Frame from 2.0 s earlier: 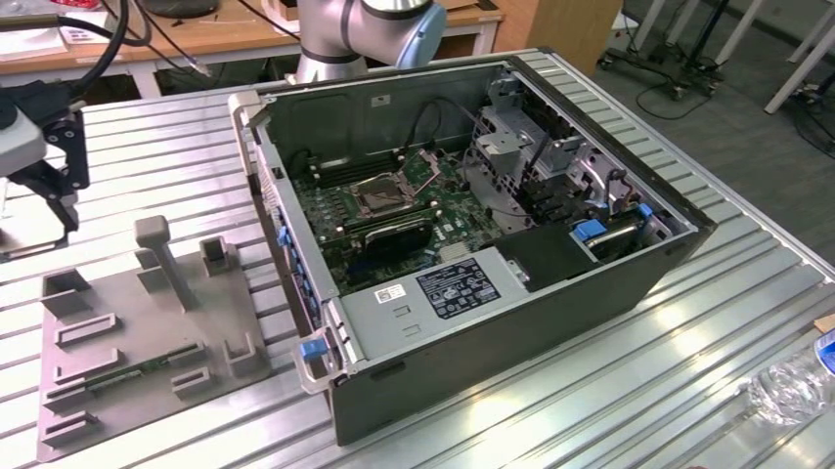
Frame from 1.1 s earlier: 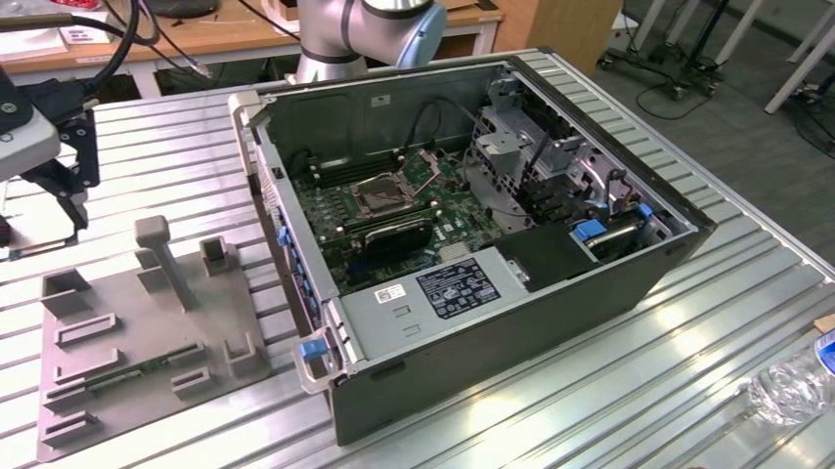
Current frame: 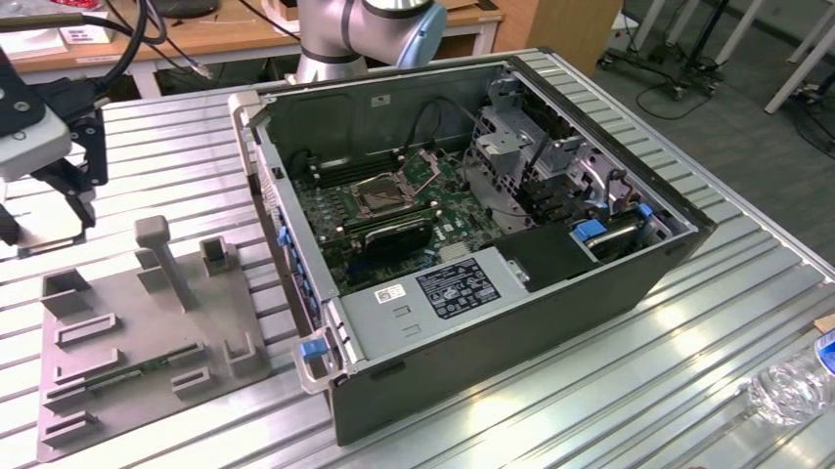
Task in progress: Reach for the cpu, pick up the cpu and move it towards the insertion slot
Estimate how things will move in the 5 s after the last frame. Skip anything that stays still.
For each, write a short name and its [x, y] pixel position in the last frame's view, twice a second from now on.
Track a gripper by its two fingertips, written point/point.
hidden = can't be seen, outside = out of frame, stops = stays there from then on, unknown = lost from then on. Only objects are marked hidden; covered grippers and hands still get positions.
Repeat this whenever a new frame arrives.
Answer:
silver square CPU: [48, 231] [51, 230] [54, 229] [57, 228] [60, 227] [61, 227] [66, 226] [71, 225] [75, 224] [79, 224] [83, 223]
gripper: [104, 246]/[45, 262] [106, 245]/[47, 262] [109, 244]/[50, 261] [112, 243]/[54, 260] [115, 243]/[57, 259] [116, 242]/[58, 259] [119, 242]/[61, 258] [123, 241]/[65, 257] [127, 239]/[70, 255] [131, 238]/[75, 254] [137, 237]/[81, 252]

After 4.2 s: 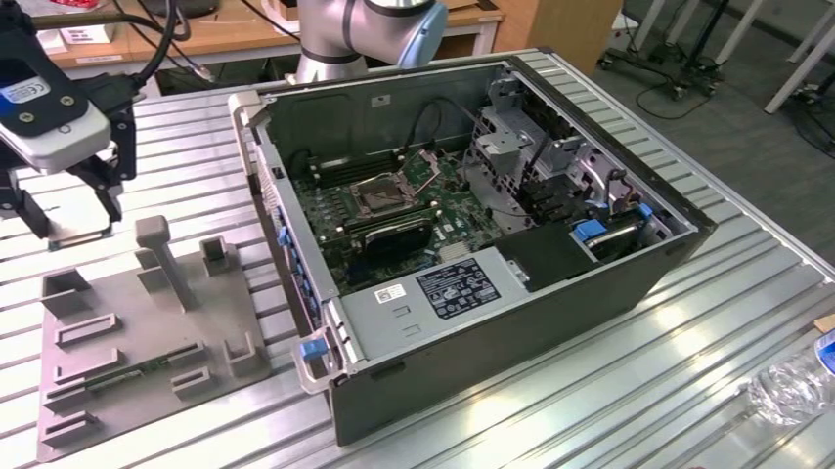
silver square CPU: [77, 224] [81, 223] [84, 222] [88, 222] [88, 219] [86, 219] [86, 218] [93, 216] [101, 214] [113, 212] [124, 209]
gripper: [129, 239]/[72, 255] [133, 238]/[77, 254] [139, 236]/[83, 252] [139, 236]/[83, 252] [138, 235]/[82, 250] [137, 233]/[81, 248] [137, 232]/[80, 248] [141, 231]/[85, 247] [150, 229]/[94, 244] [159, 227]/[104, 242] [169, 224]/[115, 239]

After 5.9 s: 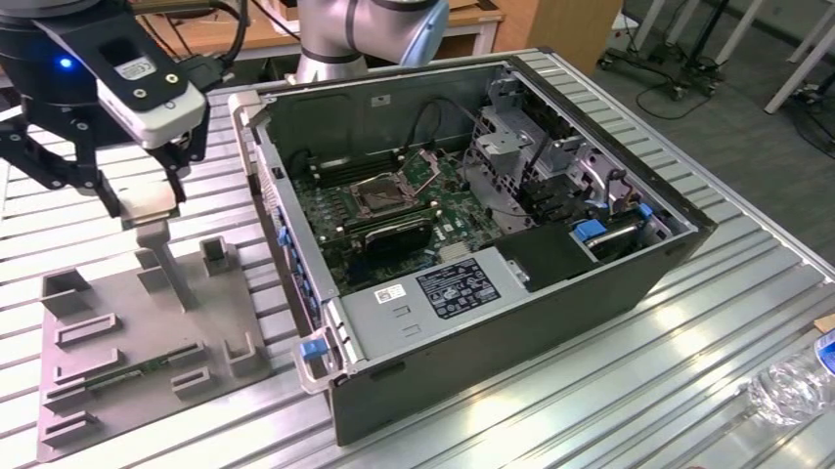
silver square CPU: [146, 203] [159, 200] [172, 197] [185, 195] [198, 192] [211, 188] [224, 186] [236, 183] [248, 181] [260, 179] [265, 176]
gripper: [189, 219]/[137, 233] [201, 215]/[150, 230] [212, 213]/[162, 227] [223, 210]/[174, 223] [235, 206]/[187, 220] [247, 203]/[199, 217] [258, 200]/[212, 213] [270, 197]/[224, 210] [280, 195]/[235, 207] [289, 192]/[245, 204] [296, 190]/[252, 202]

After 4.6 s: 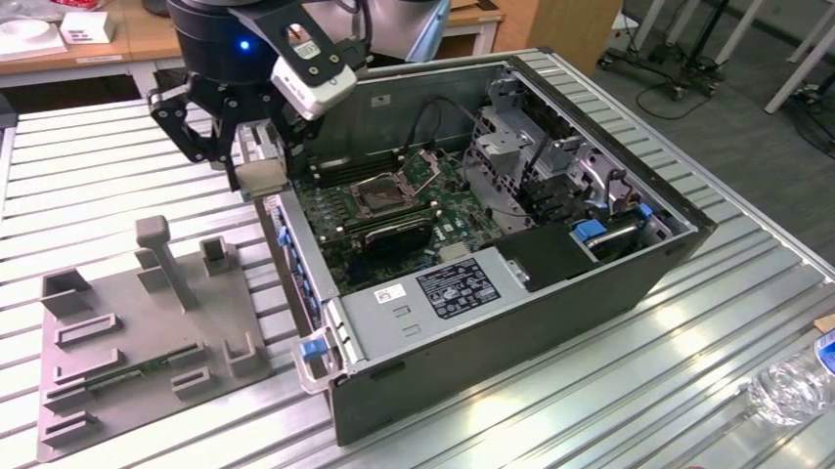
silver square CPU: [261, 177] [266, 176] [268, 176] [270, 176] [277, 174] [284, 172] [291, 170] [299, 168] [305, 167] [312, 166] [318, 165]
gripper: [291, 192]/[247, 204] [296, 190]/[252, 202] [296, 190]/[253, 202] [299, 190]/[255, 202] [305, 188]/[262, 200] [312, 186]/[269, 198] [318, 184]/[276, 196] [325, 183]/[283, 194] [330, 181]/[289, 193] [336, 180]/[295, 191] [342, 178]/[302, 189]

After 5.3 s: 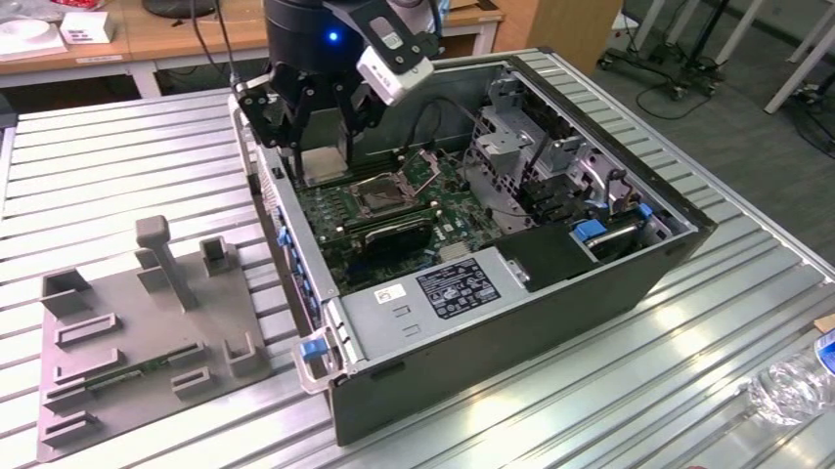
silver square CPU: [322, 164] [330, 163] [334, 162] [335, 162] [335, 162] [341, 161] [349, 159] [356, 158] [364, 156] [373, 155] [380, 154]
gripper: [346, 177]/[306, 188] [352, 175]/[313, 186] [357, 174]/[318, 185] [357, 174]/[318, 185] [357, 174]/[318, 185] [360, 174]/[320, 184] [366, 172]/[327, 183] [374, 170]/[335, 180] [381, 168]/[344, 178] [390, 166]/[353, 176] [398, 164]/[361, 174]

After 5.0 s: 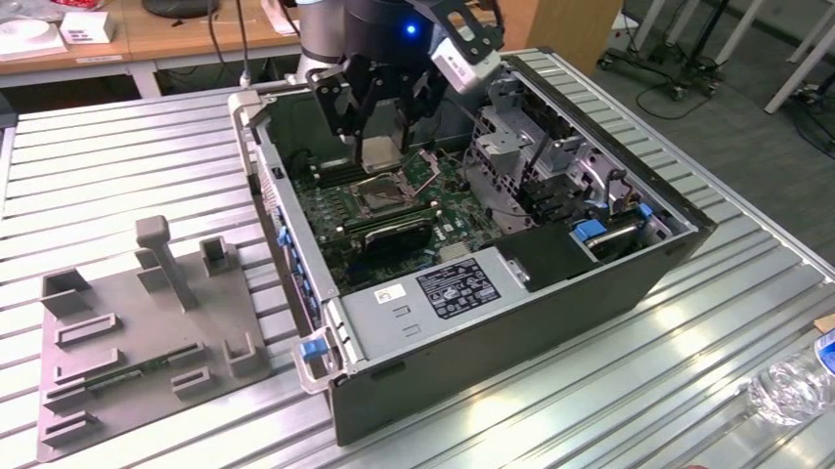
silver square CPU: [380, 154] [385, 152] [387, 151] [389, 151] [390, 151] [392, 150] stops
gripper: [398, 164]/[361, 174] [403, 162]/[367, 172] [404, 162]/[368, 172] [404, 162]/[368, 172] [405, 162]/[370, 172] [409, 161]/[373, 171] [409, 160]/[373, 170] stops

